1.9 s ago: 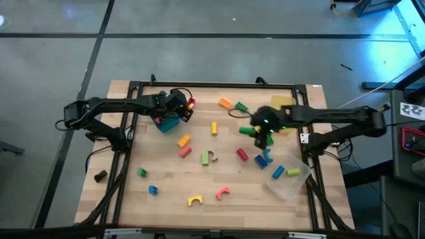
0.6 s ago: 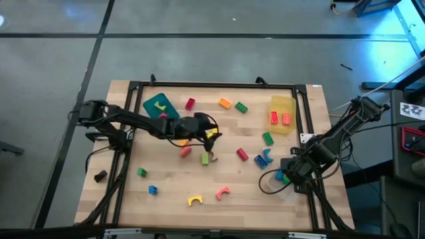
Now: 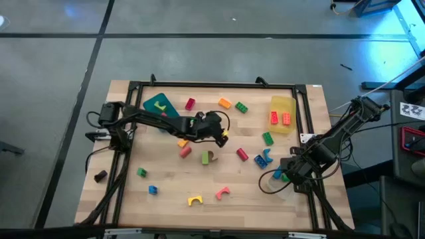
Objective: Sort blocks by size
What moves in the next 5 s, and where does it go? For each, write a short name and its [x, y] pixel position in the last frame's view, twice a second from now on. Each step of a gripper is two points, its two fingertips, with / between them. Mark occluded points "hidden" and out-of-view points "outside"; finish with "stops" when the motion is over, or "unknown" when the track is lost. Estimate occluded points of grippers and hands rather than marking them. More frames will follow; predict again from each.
yellow cylinder: hidden hidden hidden hidden hidden hidden hidden [253, 141] hidden [253, 155] hidden
robot's left gripper: [218, 122]/[224, 128] [216, 126]/[222, 129] [211, 127]/[218, 130] [211, 128]/[218, 131] [212, 130]/[218, 133] [223, 134]/[226, 136] [247, 144]/[248, 147] [249, 145]/[251, 147] [250, 148]/[252, 150] [249, 148]/[252, 152] [244, 148]/[247, 155]
robot's right gripper: [291, 180]/[290, 172] [291, 180]/[290, 172] [289, 178]/[288, 170] [288, 177]/[287, 169] [284, 174]/[284, 166] [270, 160]/[269, 152] [264, 160]/[262, 152] [257, 152]/[255, 146] [253, 145]/[251, 140] [252, 149]/[250, 144] [273, 163]/[270, 157]

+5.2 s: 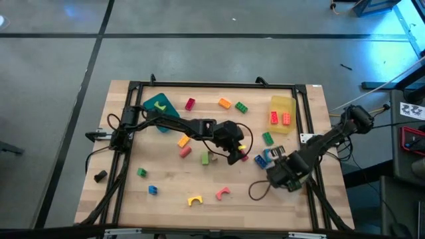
plain wooden arch: [213, 156] [213, 156] [213, 156] hidden hidden hidden hidden hidden hidden hidden [164, 112]
robot's left gripper: [243, 148]/[245, 155] [245, 146]/[244, 155] [228, 147]/[226, 155] [220, 148]/[215, 154] [218, 150]/[214, 155] [216, 153]/[213, 156] [221, 149]/[220, 149] [188, 112]/[187, 113] [164, 105]/[164, 107] [157, 109]/[159, 113] [162, 109]/[164, 112]
robot's right gripper: [281, 174]/[279, 168] [291, 185]/[286, 175] [290, 185]/[285, 173] [289, 184]/[284, 172] [289, 184]/[284, 172] [287, 183]/[283, 171] [281, 175]/[278, 163] [269, 161]/[267, 149] [263, 157]/[265, 145] [262, 158]/[266, 147] [271, 154]/[276, 144]

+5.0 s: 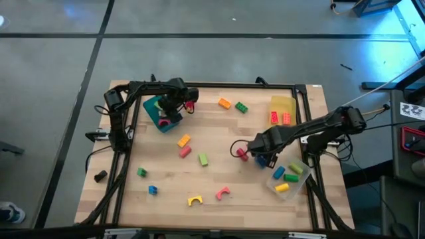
blue arch: hidden hidden [268, 155] [268, 155] [268, 155] hidden hidden hidden hidden [193, 105] hidden
robot's left gripper: [162, 109]/[164, 112] [163, 108]/[165, 112] [163, 108]/[165, 112] [165, 108]/[167, 111] [165, 108]/[167, 111] [167, 106]/[169, 109] [168, 105]/[170, 108] [178, 105]/[180, 109] [180, 107]/[183, 110] [176, 108]/[179, 112] [175, 106]/[177, 110]
robot's right gripper: [271, 154]/[276, 144] [266, 156]/[272, 148] [263, 154]/[271, 147] [263, 154]/[272, 148] [263, 153]/[272, 148] [265, 154]/[270, 151] [266, 156]/[270, 153] [266, 151]/[267, 150] [236, 135]/[236, 133] [195, 111]/[195, 109] [169, 108]/[170, 106]

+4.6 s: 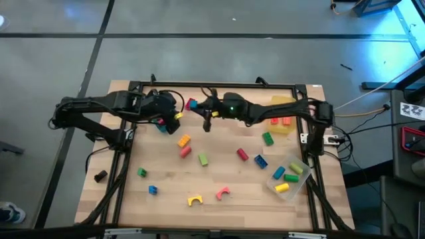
blue arch: [193, 105] hidden hidden hidden [170, 119] stops
robot's left gripper: [175, 107]/[178, 111] [175, 106]/[177, 110] [171, 112]/[174, 116] [153, 138]/[156, 140] [143, 156]/[147, 158] [132, 172]/[137, 174] [134, 174]/[141, 176] [137, 173]/[143, 175] [142, 174]/[148, 176] [147, 173]/[149, 174] [170, 155]/[172, 155]
robot's right gripper: [190, 109]/[191, 107] [165, 109]/[166, 106] [163, 109]/[164, 105] [165, 111]/[168, 104] [186, 110]/[188, 102] [212, 99]/[213, 91] [232, 101]/[234, 92] [245, 101]/[247, 92] [254, 122]/[256, 113] [256, 140]/[257, 131] [255, 146]/[256, 137]

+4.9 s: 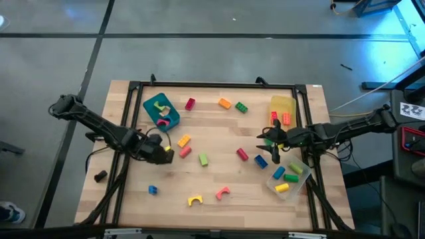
small green brick: hidden hidden hidden [226, 130] [226, 133] [225, 135] [230, 134] [241, 128] [255, 122] [272, 116] [275, 113]
robot's left gripper: [164, 161]/[167, 161] [197, 135]/[199, 135] [221, 131]/[222, 132] [227, 130]/[228, 130] [227, 133]/[228, 134] [226, 136]/[227, 137] [226, 136]/[227, 138] [225, 135]/[228, 138] [224, 135]/[227, 139] [223, 136]/[226, 140] [224, 140]/[226, 146]
robot's right gripper: [256, 146]/[257, 137] [254, 145]/[255, 136] [246, 143]/[247, 133] [236, 146]/[236, 137] [230, 142]/[230, 134] [228, 140]/[227, 131] [228, 140]/[227, 134] [237, 137]/[236, 131] [260, 125]/[259, 120] [281, 119]/[281, 113] [283, 118]/[284, 111]

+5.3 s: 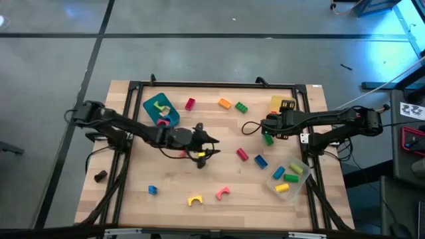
small blue brick: [153, 190] [153, 190] [153, 190] [153, 190] [153, 190] hidden hidden hidden [200, 152] [210, 127] [215, 122]
robot's left gripper: [220, 143]/[220, 151] [183, 167]/[186, 171] [151, 191]/[159, 191] [143, 192]/[151, 192] [147, 191]/[154, 191] [149, 189]/[156, 190] [151, 190]/[156, 191] [170, 187]/[173, 187] [197, 153]/[198, 154] [208, 128]/[210, 128] [213, 124]/[214, 124]
robot's right gripper: [282, 119]/[284, 110] [280, 124]/[282, 114] [277, 124]/[280, 114] [277, 124]/[279, 114] [277, 124]/[279, 114] [277, 124]/[279, 114] [277, 124]/[279, 114] [278, 119]/[281, 109] [260, 124]/[263, 114] [237, 123]/[239, 111] [225, 125]/[226, 114]

